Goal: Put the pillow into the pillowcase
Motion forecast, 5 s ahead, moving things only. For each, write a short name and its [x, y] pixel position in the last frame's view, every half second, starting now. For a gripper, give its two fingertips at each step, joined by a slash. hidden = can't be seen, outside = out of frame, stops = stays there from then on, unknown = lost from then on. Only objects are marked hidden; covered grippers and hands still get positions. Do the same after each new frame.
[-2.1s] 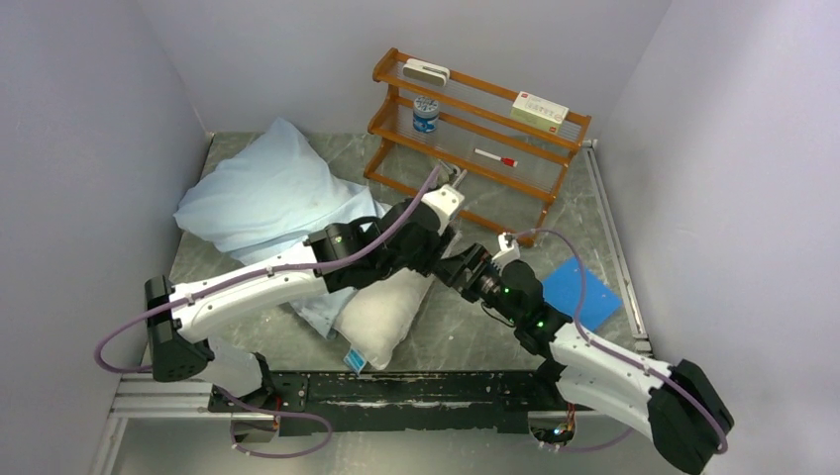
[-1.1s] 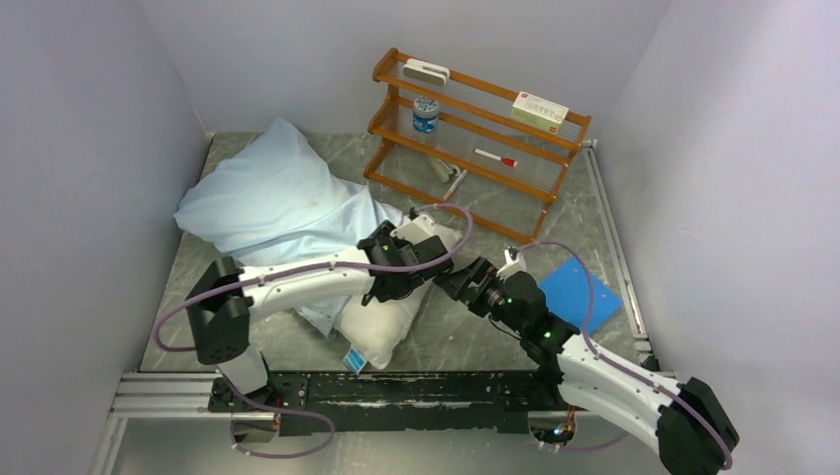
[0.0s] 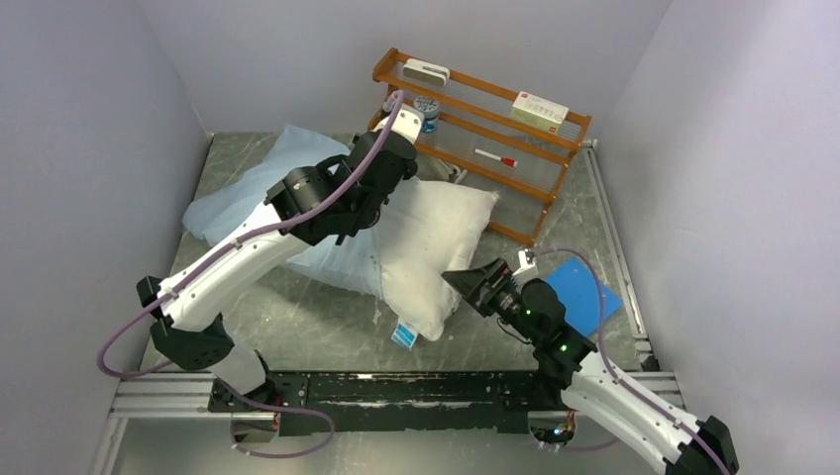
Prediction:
white pillow: [364, 235] [381, 226] [382, 225] [381, 222] [375, 216] [371, 210] [374, 196] [378, 159] [402, 150] [412, 142] [409, 131]
light blue pillowcase: [302, 214] [308, 213] [309, 213] [309, 213] [305, 210] [304, 207] [318, 209] [360, 227] [405, 227] [408, 217] [402, 207]
robot's left gripper: [372, 165]/[373, 165] [364, 150]/[365, 150] [354, 138]/[355, 138] [341, 135]/[342, 135] [335, 130]/[336, 130] [340, 132]/[341, 132] [345, 137]/[346, 138] [340, 112]/[341, 112] [352, 117]/[352, 118] [353, 109]/[353, 109] [363, 59]/[364, 59]
robot's right gripper: [445, 273]/[457, 286] [477, 255]/[490, 274] [479, 266]/[498, 284] [433, 262]/[444, 277] [409, 236]/[415, 248] [404, 232]/[411, 242] [407, 205]/[407, 205] [419, 123]/[419, 123] [449, 71]/[449, 71] [439, 63]/[439, 63] [459, 70]/[459, 70]

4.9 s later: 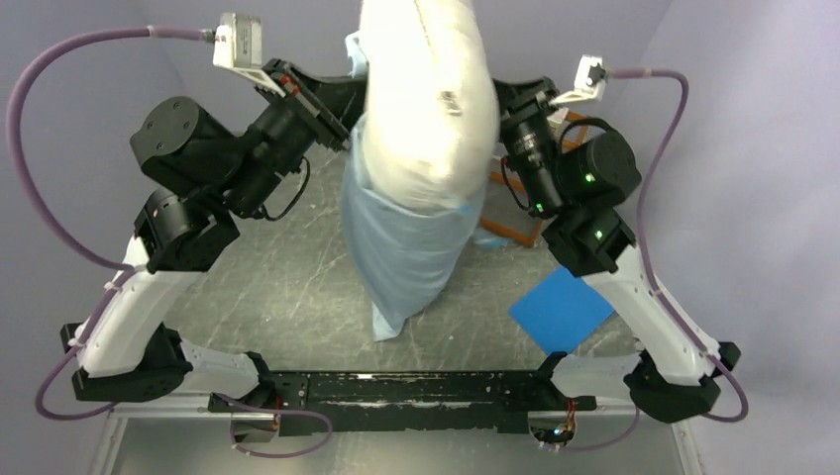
white pillow: [419, 136] [425, 129] [418, 147] [414, 153] [424, 144] [418, 143] [410, 164] [408, 157] [408, 157] [388, 150] [360, 193]
light blue pillowcase: [411, 210] [423, 189] [426, 204] [422, 209] [424, 190] [412, 186] [415, 209] [409, 197] [417, 186] [402, 171] [363, 204]
robot's left gripper: [379, 77]/[379, 77] [381, 90]/[382, 90] [349, 72]/[350, 72] [363, 88]/[364, 88] [362, 75]/[362, 75] [365, 83]/[366, 83] [373, 84]/[373, 84] [376, 51]/[377, 51] [362, 79]/[362, 79] [310, 22]/[311, 21] [325, 87]/[325, 87]
robot's right gripper: [454, 70]/[454, 70] outside [456, 30]/[456, 30] [460, 109]/[460, 109] [460, 72]/[460, 72] [465, 4]/[465, 4] [437, 27]/[437, 27] [455, 48]/[455, 48] [477, 7]/[477, 7] [338, 74]/[338, 74] [349, 146]/[349, 146]

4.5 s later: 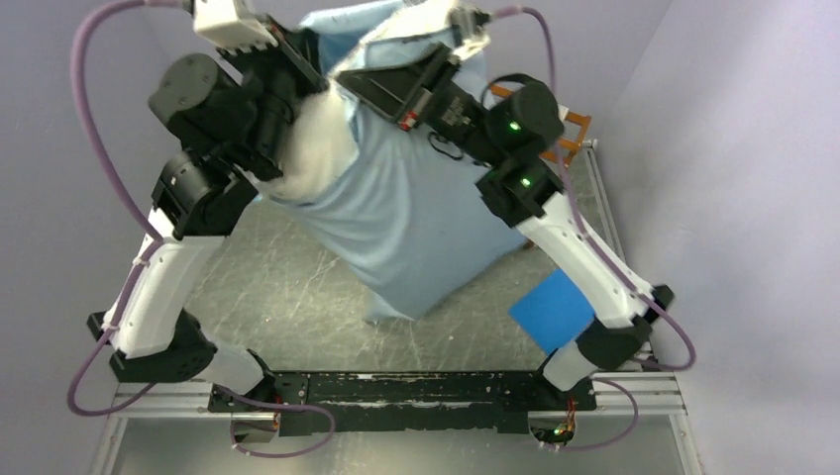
white pillow: [389, 150] [361, 193] [333, 236] [310, 272] stops
light blue pillowcase: [403, 171] [363, 204] [324, 237] [291, 264] stops
robot's left gripper: [312, 25]/[313, 24] [321, 81]/[322, 81] [389, 237]/[405, 242] [362, 209]/[396, 214] [327, 229]/[359, 229] [324, 241]/[355, 243] [323, 242]/[354, 244] [325, 243]/[356, 244] [329, 241]/[358, 241] [326, 238]/[356, 238] [322, 240]/[354, 239]
robot's right gripper: [340, 75]/[340, 75] [347, 142]/[347, 142] [420, 262]/[432, 262] [418, 293]/[435, 289] [400, 324]/[417, 315] [402, 329]/[414, 323] [397, 338]/[407, 336] [383, 339]/[394, 337] [377, 337]/[380, 336] [405, 332]/[405, 332] [424, 349]/[424, 349]

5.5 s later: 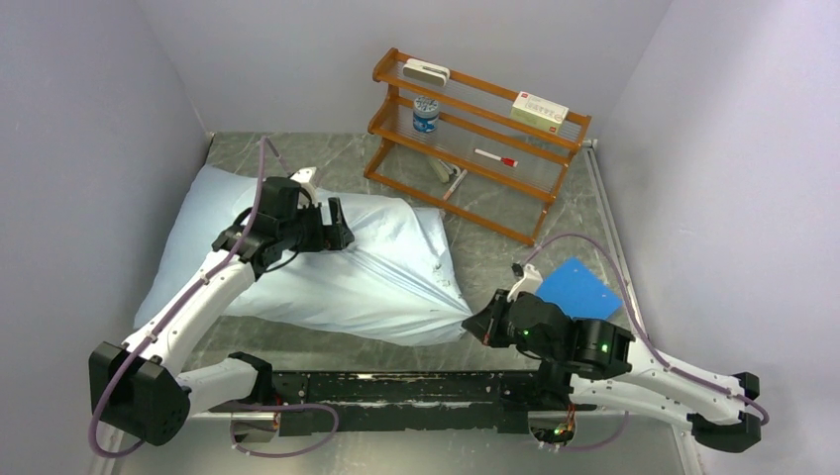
robot's left gripper: [319, 238]/[352, 237] [316, 222]/[349, 224] [314, 243]/[345, 241] [309, 247]/[340, 244] [305, 249]/[337, 245] [304, 250]/[335, 247] [317, 246]/[345, 245] stops
robot's right gripper: [466, 322]/[466, 322] [441, 305]/[470, 306] [435, 232]/[459, 240] [440, 239]/[449, 248] [415, 240]/[416, 242] [414, 209]/[409, 220] [456, 214]/[455, 212] [463, 235]/[475, 243] [440, 230]/[454, 244] [452, 188]/[452, 188] [502, 161]/[510, 165]

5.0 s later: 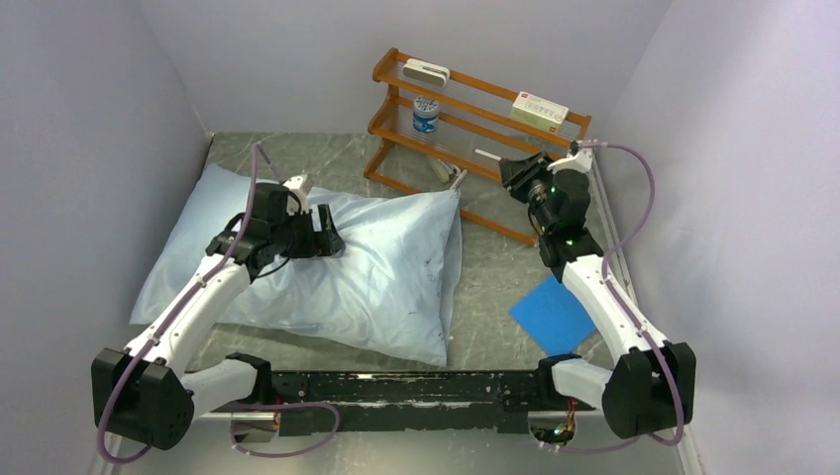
light blue pillowcase: [301, 266] [301, 266] [301, 266] [309, 266] [317, 267] stops
robot's left gripper: [314, 246]/[343, 245] [311, 224]/[340, 223] [307, 222]/[338, 221] [295, 200]/[329, 199] [293, 212]/[328, 211] [280, 224]/[317, 221] [300, 233]/[332, 232] [302, 249]/[334, 247] [276, 203]/[313, 211] [279, 209]/[314, 223] [281, 209]/[315, 223]
robot's right gripper: [502, 162]/[509, 167] [453, 254]/[467, 255] [426, 284]/[441, 284] [443, 279]/[443, 279] [464, 305]/[464, 305] [457, 265]/[477, 273] [398, 245]/[419, 244] [375, 266]/[401, 263] [423, 237]/[457, 230] [466, 210]/[505, 203] [469, 216]/[507, 209]

